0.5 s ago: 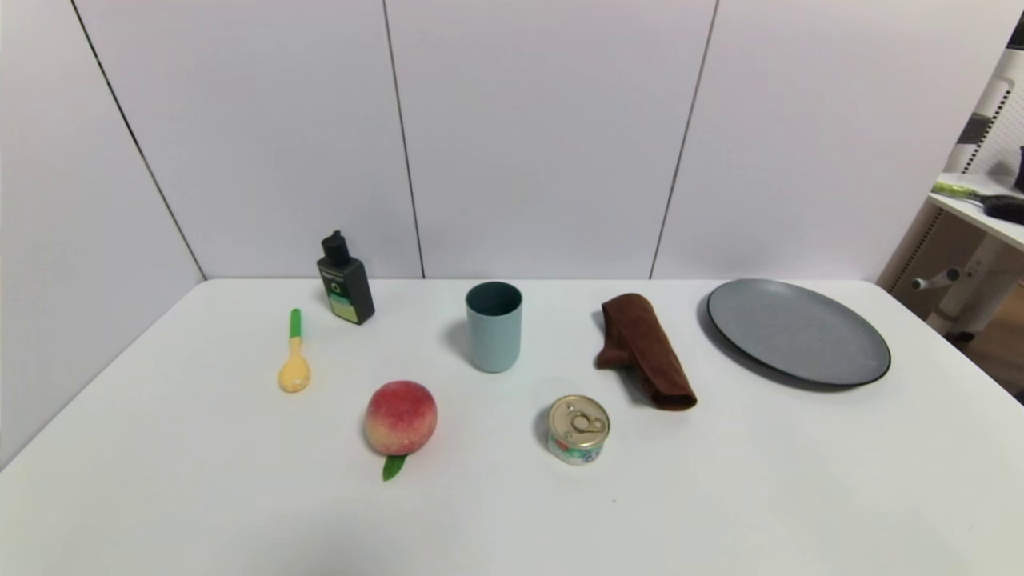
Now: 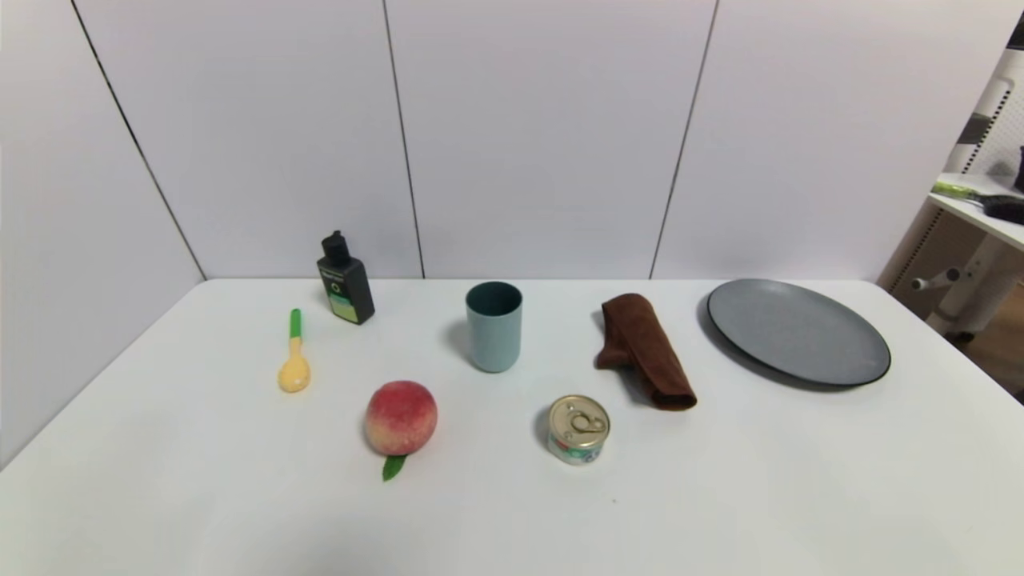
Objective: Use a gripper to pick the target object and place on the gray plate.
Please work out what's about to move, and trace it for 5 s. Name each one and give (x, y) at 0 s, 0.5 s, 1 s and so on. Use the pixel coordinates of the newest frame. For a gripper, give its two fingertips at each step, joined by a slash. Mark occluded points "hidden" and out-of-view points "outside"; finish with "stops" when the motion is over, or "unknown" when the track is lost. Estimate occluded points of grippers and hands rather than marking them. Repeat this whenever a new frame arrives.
rolled brown towel: (645, 350) (645, 350) (645, 350) (645, 350) (645, 350) (645, 350) (645, 350) (645, 350) (647, 350) (657, 348) (683, 317)
robot's right gripper: outside outside outside (955, 432)/outside (800, 334)/(892, 309) (669, 329)/(742, 308) (610, 318)/(678, 313) (612, 339)/(679, 332) (617, 340)/(671, 334) (638, 337)/(652, 335) (658, 300)/(672, 299)

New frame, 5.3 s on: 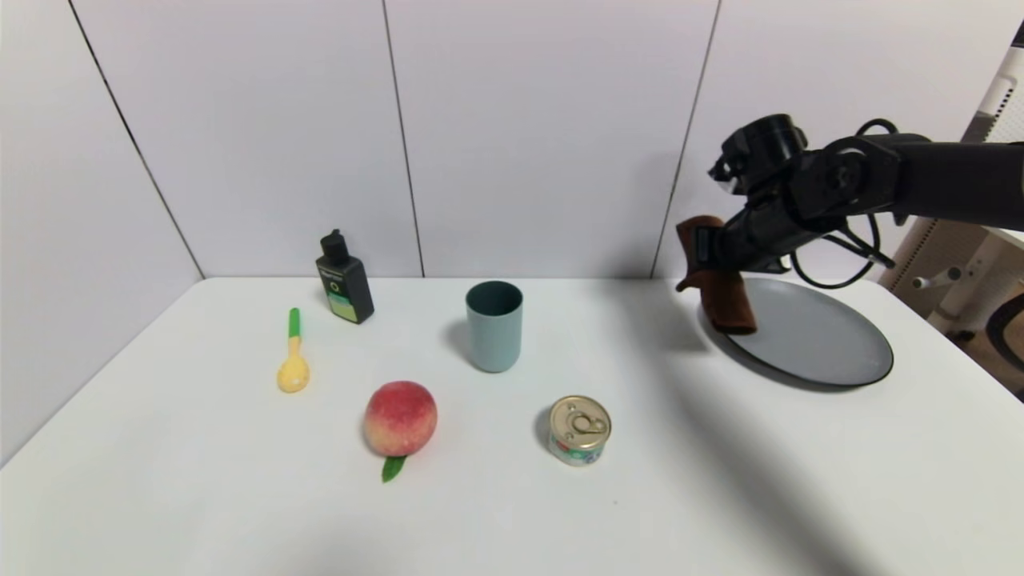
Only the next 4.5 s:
rolled brown towel: (717, 275) (745, 287) (772, 299) (798, 310) stops
robot's right gripper: (704, 258)/(718, 259) (790, 262)/(805, 261) (790, 286)/(805, 285) (777, 295)/(813, 293) (779, 282)/(841, 278) (888, 272)/(989, 265) outside outside outside (400, 255)/outside

